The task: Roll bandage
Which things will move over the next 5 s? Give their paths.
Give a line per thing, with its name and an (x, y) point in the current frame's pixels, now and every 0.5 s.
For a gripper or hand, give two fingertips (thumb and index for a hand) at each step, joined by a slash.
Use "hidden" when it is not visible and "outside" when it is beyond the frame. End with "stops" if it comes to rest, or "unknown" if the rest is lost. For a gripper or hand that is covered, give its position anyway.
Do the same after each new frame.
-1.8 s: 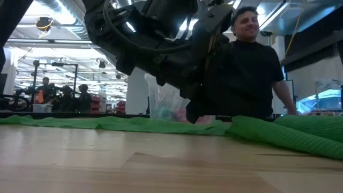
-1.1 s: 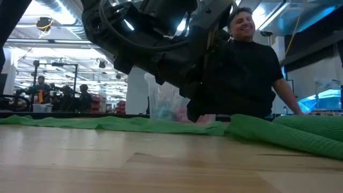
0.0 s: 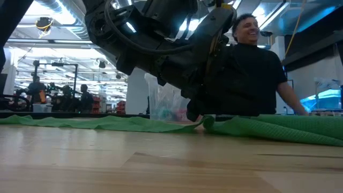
green bandage: (217, 127) (217, 127) (207, 126) (201, 126) (196, 125) (191, 112) (182, 83) (175, 72) (180, 77) (181, 81) (197, 81)
human hand on the left: outside outside outside outside outside outside (243, 114)/(239, 117) (249, 112)/(248, 116) (259, 108)/(263, 114) outside outside
human hand on the right: (301, 115)/(309, 117) (316, 115)/(327, 115) (266, 85)/(262, 90) (272, 113)/(278, 115) outside (296, 112)/(303, 115) (301, 117)/(309, 118) (303, 115)/(311, 118) (312, 113)/(320, 119) (306, 115)/(312, 119) (312, 116)/(319, 119)
robot's left gripper: (259, 111)/(268, 100) (259, 111)/(268, 100) (259, 112)/(269, 100) (259, 111)/(269, 100) (259, 112)/(269, 101) (250, 95)/(258, 83) outside outside (191, 46)/(196, 41) (191, 70)/(191, 70) (176, 95)/(177, 95)
robot's right gripper: outside outside (327, 118)/(315, 107) (316, 131)/(305, 119) (304, 132)/(295, 121) (285, 88)/(285, 87) (289, 3)/(289, 3) outside outside outside outside

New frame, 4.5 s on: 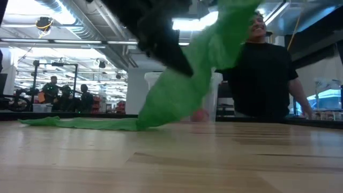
green bandage: (181, 81) (198, 81) (214, 81) (227, 80) (223, 79) (221, 79) (221, 79) (223, 79) (219, 79) (208, 75) (189, 74)
human hand on the left: outside outside outside outside outside outside (281, 80)/(282, 85) outside (288, 87)/(292, 93) outside (269, 95)/(273, 101)
human hand on the right: (306, 115)/(312, 119) (313, 116)/(319, 119) (319, 117)/(327, 119) (323, 117)/(331, 120) (313, 116)/(320, 120) (313, 92)/(320, 97) (311, 91)/(318, 96) (304, 104)/(307, 109) (310, 99)/(313, 105) (319, 110)/(325, 114) (315, 104)/(319, 110)
robot's left gripper: (189, 76)/(189, 76) (177, 91)/(177, 92) outside outside outside outside outside outside outside outside outside

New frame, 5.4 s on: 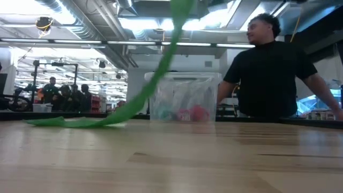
green bandage: (147, 90) (127, 67) (145, 92) (200, 78) (214, 71) (211, 74) (211, 75) (217, 71) (246, 71) (292, 84) (297, 90)
human hand on the left: outside (260, 85)/(265, 92) outside (247, 110)/(245, 116) (268, 95)/(269, 102) (284, 74)/(291, 80) outside outside (255, 111)/(254, 117) (245, 115)/(241, 119) outside
human hand on the right: (337, 116)/(342, 120) (284, 91)/(281, 98) outside (327, 116)/(334, 119) (313, 101)/(316, 106) (296, 77)/(293, 83) (310, 109)/(314, 114) (320, 116)/(328, 119) (314, 116)/(320, 120) outside outside
robot's right gripper: outside outside outside outside outside outside outside/(218, 5) outside outside outside outside

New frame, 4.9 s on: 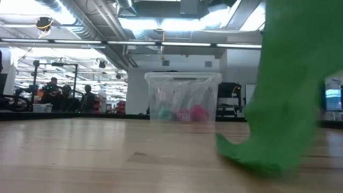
green bandage: (294, 86) (311, 107) (305, 107) (300, 107) (295, 107) (295, 105) (295, 101) (295, 95) (295, 90) (290, 88) (287, 88)

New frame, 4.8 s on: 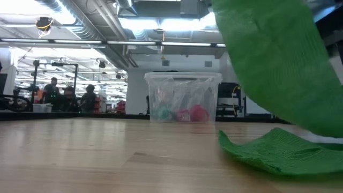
green bandage: (287, 88) (287, 87) (287, 87) (303, 91) (304, 89) (311, 99) (305, 99) (308, 103) (296, 105) (283, 108) (271, 108)
robot's right gripper: outside outside outside outside outside outside outside outside outside outside outside/(230, 20)

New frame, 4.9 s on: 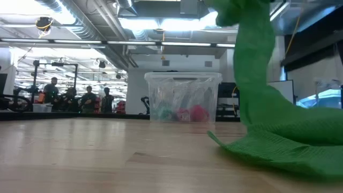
green bandage: (273, 110) (264, 103) (258, 107) (247, 115) (238, 117) (248, 110) (242, 98) (231, 92) (255, 88) (252, 88) (249, 96)
robot's left gripper: outside (173, 31)/(173, 31) (173, 33)/(173, 33) (161, 51)/(161, 51) (161, 50)/(161, 50) (160, 50)/(160, 50) (122, 59)/(122, 59) outside outside outside outside
robot's right gripper: (238, 1)/(230, 20) outside/(214, 12) (223, 14)/(225, 31) (252, 12)/(251, 31) (247, 92)/(243, 91) (250, 96)/(250, 96) (260, 32)/(260, 33) outside/(258, 7) outside/(263, 12) (228, 22)/(231, 29) (227, 11)/(223, 19)

